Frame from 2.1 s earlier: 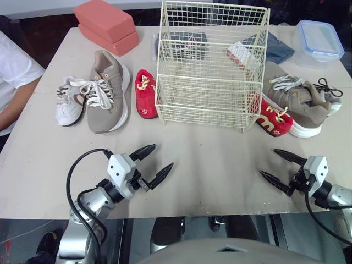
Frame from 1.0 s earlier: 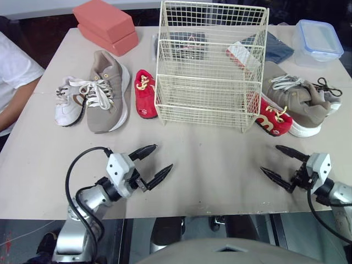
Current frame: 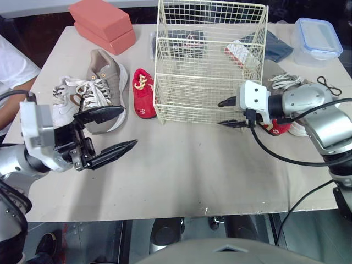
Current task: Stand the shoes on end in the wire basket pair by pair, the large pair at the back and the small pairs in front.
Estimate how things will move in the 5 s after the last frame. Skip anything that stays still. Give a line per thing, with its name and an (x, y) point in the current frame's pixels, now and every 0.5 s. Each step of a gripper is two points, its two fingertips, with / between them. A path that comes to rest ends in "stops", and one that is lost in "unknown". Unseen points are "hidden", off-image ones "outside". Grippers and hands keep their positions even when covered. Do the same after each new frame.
large taupe sneaker: (293, 99) (293, 99) (293, 99) (293, 99) (293, 99) (293, 99) (293, 99) (293, 99) (290, 97) (285, 53) (279, 10)
left gripper: (125, 109)/(138, 141) (124, 107)/(138, 139) (124, 106)/(137, 138) (124, 106)/(137, 138) (129, 105)/(142, 138) (139, 102)/(149, 136) (152, 100)/(161, 135) (171, 101)/(178, 136) (175, 97)/(185, 133) (162, 70)/(171, 109) (149, 43)/(158, 85)
right gripper: (218, 105)/(217, 123) (218, 109)/(217, 114) (219, 110)/(219, 115) (221, 111)/(221, 116) (239, 103)/(236, 111) (269, 88)/(261, 103) (299, 89)/(285, 104) (328, 112)/(307, 120) (315, 109)/(309, 112) (317, 64)/(311, 66) (318, 19)/(312, 21)

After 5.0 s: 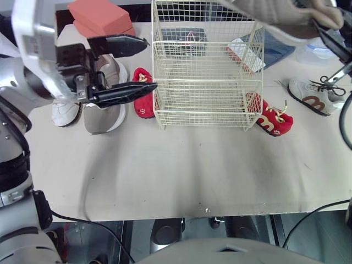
large taupe sneaker: (279, 10) (190, 68) (177, 92) (181, 88) (184, 84) (188, 80) (203, 61) (215, 40) (223, 18) (234, 7) (239, 19)
left gripper: (149, 43)/(158, 85) (140, 34)/(145, 84) (173, 70)/(169, 112) (171, 68)/(168, 100) (169, 66)/(167, 88) (167, 63)/(167, 76) (179, 45)/(182, 57) (180, 35)/(187, 49) (164, 34)/(176, 61) (143, 41)/(160, 70) (126, 51)/(147, 77)
right gripper: (318, 19)/(312, 21) (254, 70)/(256, 80) (229, 86)/(233, 95) (242, 61)/(239, 86) (255, 36)/(244, 77) (268, 11)/(250, 68) (257, 23)/(241, 47) (250, 30)/(236, 34) outside outside (263, 0)/(256, 0)

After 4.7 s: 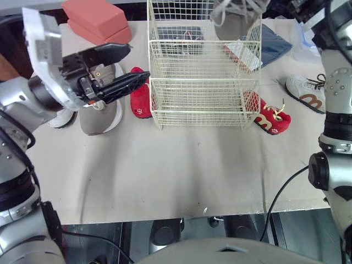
cream wire basket: (205, 62) (209, 61) (213, 60) (211, 59) (210, 59) (210, 59) (210, 59) (211, 59) stops
large taupe sneaker: (240, 10) (239, 25) (244, 36) (241, 39) (241, 40) (241, 40) (241, 40) (242, 39) stops
large taupe sneaker: (107, 92) (107, 92) (107, 92) (107, 92) (106, 91) (104, 91) (103, 90) (95, 68) (86, 40) (102, 18) (157, 5)
left gripper: (131, 48)/(150, 74) (123, 53)/(144, 79) (129, 52)/(150, 78) (126, 52)/(148, 78) (119, 62)/(135, 82) (110, 74)/(120, 87) (101, 86)/(104, 92) (85, 61)/(87, 67) (66, 27)/(69, 35) (55, 7)/(58, 15) outside
right gripper: (267, 0)/(260, 0) (261, 0)/(254, 0) (268, 20)/(261, 25) (289, 14)/(263, 31) (275, 30)/(248, 53) (252, 50)/(230, 78) (228, 71)/(211, 104) (226, 69)/(208, 103) (229, 61)/(210, 96) (239, 51)/(216, 85) (259, 39)/(231, 70)

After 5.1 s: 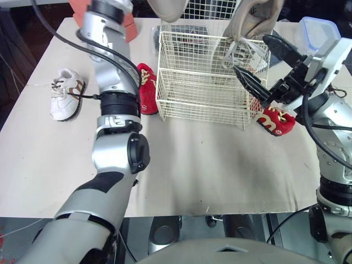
large taupe sneaker: (168, 3) (187, 4) (209, 12) (217, 23) (219, 32) (223, 34) (216, 37) (213, 37) (205, 24) (197, 11) (193, 12)
left gripper: outside outside (181, 0)/(188, 0) (194, 1)/(199, 7) (197, 23)/(203, 29) (175, 0)/(204, 16) (201, 0)/(208, 4) (193, 0)/(198, 0) outside outside (168, 0)/(174, 0)
right gripper: (263, 37)/(234, 67) (268, 28)/(237, 50) (269, 1)/(237, 18) (252, 0)/(219, 12) (246, 14)/(229, 24) (247, 19)/(231, 33) (243, 23)/(223, 37) (237, 23)/(217, 43) (252, 27)/(226, 49) (267, 30)/(236, 54) (278, 36)/(243, 63)

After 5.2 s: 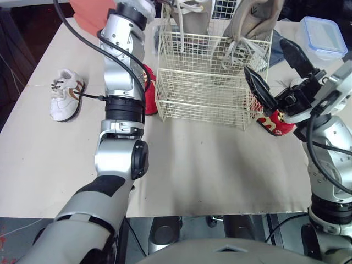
large taupe sneaker: (193, 16) (186, 33) (186, 36) stops
small red shoe: (268, 114) (268, 114) (268, 114) (268, 114) (268, 114) (267, 114) (308, 63) (245, 92) (211, 122) (200, 113) (207, 98)
left gripper: (168, 0)/(174, 0) (172, 5)/(178, 7) (163, 10)/(189, 23) (163, 27)/(186, 52) (186, 96)/(192, 127) (189, 94)/(195, 127) (188, 92)/(194, 124) (166, 77)/(169, 108) (171, 87)/(171, 118) (184, 100)/(184, 126) (186, 95)/(191, 108)
right gripper: (281, 39)/(245, 67) (280, 43)/(244, 70) (284, 53)/(250, 77) (306, 90)/(278, 105) (300, 118)/(282, 129) (288, 121)/(282, 127) (331, 84)/(326, 87) (287, 98)/(282, 106) (245, 118)/(248, 126) (231, 109)/(235, 117) (240, 84)/(236, 108)

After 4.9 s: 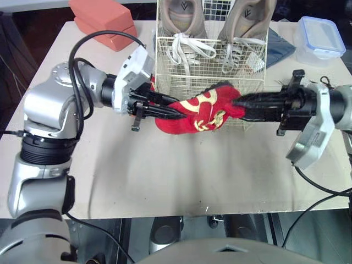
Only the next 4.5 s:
small red shoe: (201, 109) (226, 65) (228, 60) (229, 56) (242, 45) (246, 63) (245, 72) stops
left gripper: (182, 103)/(187, 116) (200, 70)/(205, 82) (201, 67)/(209, 78) (200, 64)/(208, 78) (196, 59)/(208, 85) (186, 60)/(201, 88) (181, 63)/(198, 90) (174, 62)/(191, 88) (143, 57)/(162, 76) (114, 68)/(133, 70)
right gripper: (232, 102)/(235, 114) (264, 36)/(238, 85) (255, 51)/(239, 63) (250, 50)/(243, 53) (261, 42)/(255, 47) (265, 56)/(259, 61) (274, 63)/(253, 66) (286, 64)/(254, 74) (261, 82)/(237, 109) (240, 97)/(220, 128)

